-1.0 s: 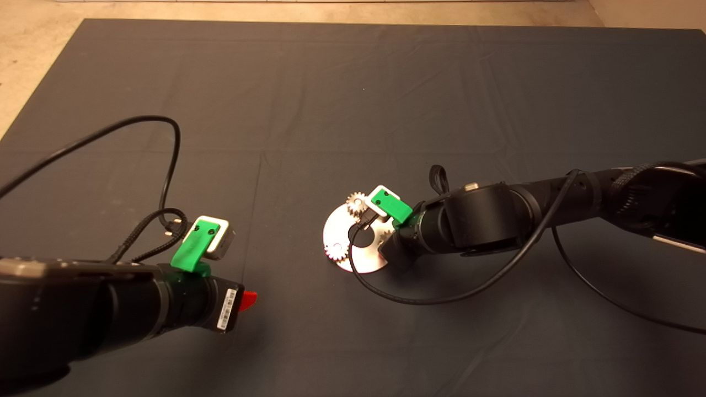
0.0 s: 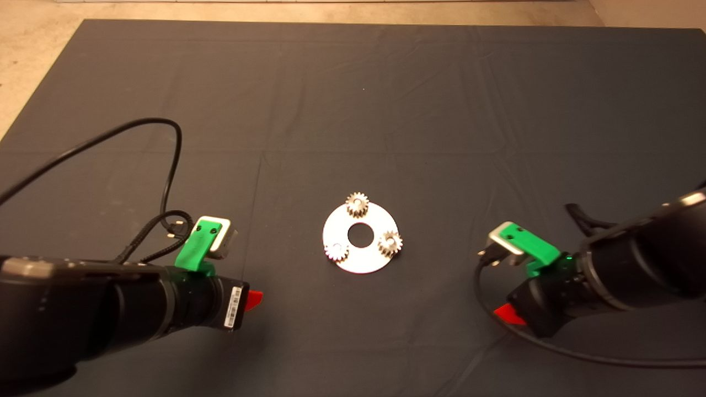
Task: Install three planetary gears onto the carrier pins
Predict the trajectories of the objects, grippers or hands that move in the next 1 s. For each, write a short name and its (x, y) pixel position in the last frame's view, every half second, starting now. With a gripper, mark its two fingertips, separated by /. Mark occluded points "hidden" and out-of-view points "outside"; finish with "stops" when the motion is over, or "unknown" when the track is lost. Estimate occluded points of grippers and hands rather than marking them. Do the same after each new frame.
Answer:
robot's left gripper: (220, 289)/(254, 295) (248, 300)/(282, 309) (250, 303)/(283, 311)
robot's right gripper: (491, 318)/(511, 299) (493, 324)/(520, 314) (485, 329)/(512, 319)

